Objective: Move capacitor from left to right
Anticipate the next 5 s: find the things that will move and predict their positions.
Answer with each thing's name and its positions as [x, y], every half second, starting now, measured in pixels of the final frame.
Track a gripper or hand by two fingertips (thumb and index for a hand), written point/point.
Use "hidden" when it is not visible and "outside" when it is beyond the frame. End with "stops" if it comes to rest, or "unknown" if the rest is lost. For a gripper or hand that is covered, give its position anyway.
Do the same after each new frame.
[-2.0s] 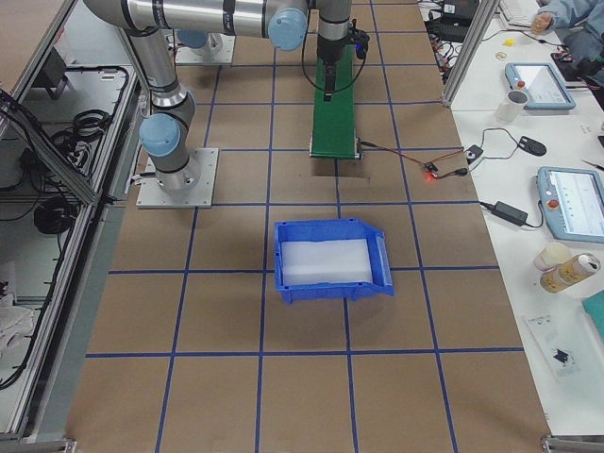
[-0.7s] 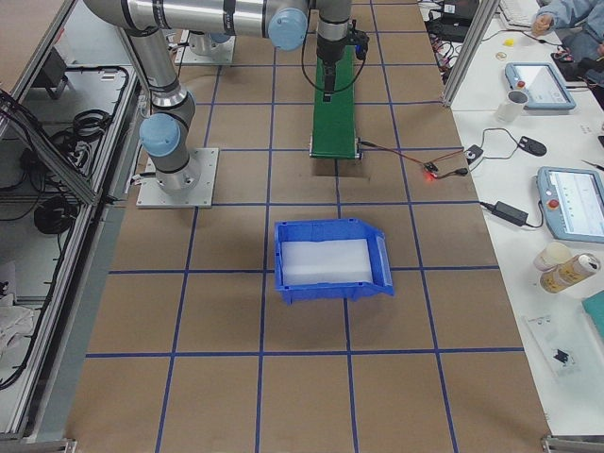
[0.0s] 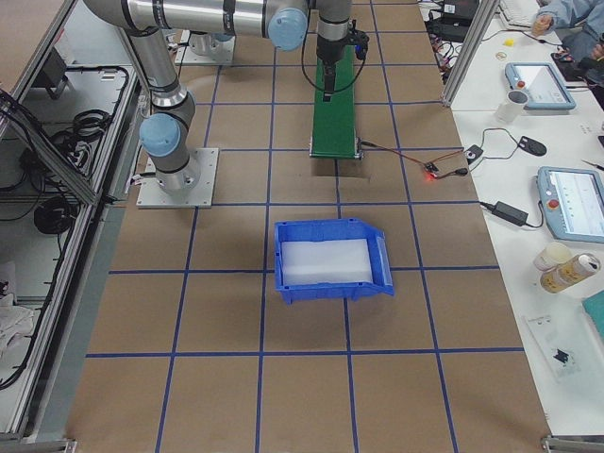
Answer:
robot's left gripper: outside outside/[306, 2] outside/[304, 3] outside/[302, 3] [301, 0]/[302, 3] outside outside/[327, 0] [334, 12]/[333, 15] [333, 23]/[333, 26] [331, 21]/[331, 28] [323, 1]/[323, 12]

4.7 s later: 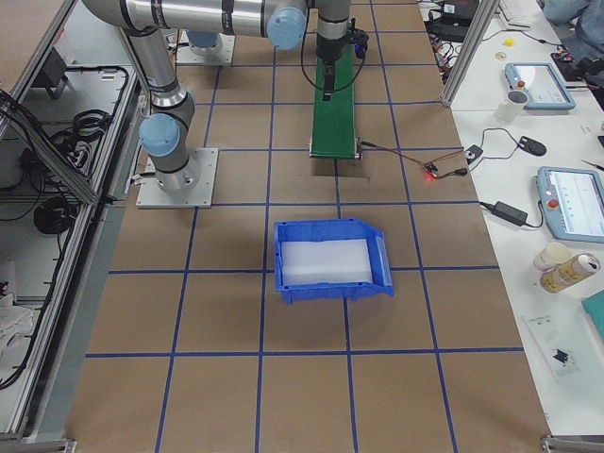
human hand: outside outside outside outside outside outside outside [596, 39]/[594, 47] [590, 49]/[585, 58] [585, 53]/[579, 62] outside
robot's left gripper: [330, 14]/[330, 24] outside/[319, 4] outside stops
robot's right gripper: [326, 82]/[326, 100] [326, 82]/[326, 100] [325, 82]/[326, 101] [331, 87]/[332, 106] [338, 103]/[339, 122] [337, 105]/[338, 124] stops

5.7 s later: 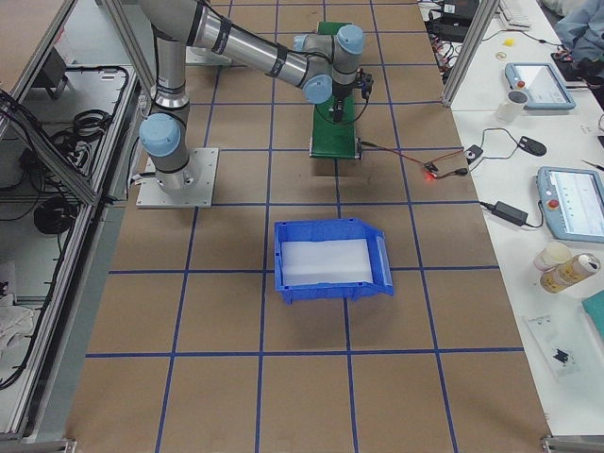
small dark cylindrical capacitor: hidden hidden [336, 130] [342, 133] [345, 164] [339, 219] [335, 259] [334, 265] stops
robot's right gripper: [337, 106]/[336, 124] [337, 110]/[336, 126] [332, 125]/[333, 133] [342, 128]/[343, 135] [344, 157]/[345, 164] [331, 223]/[334, 233] [328, 255]/[331, 265] [329, 253]/[334, 269] [326, 194]/[334, 220] [329, 105]/[335, 125] [319, 61]/[324, 78]

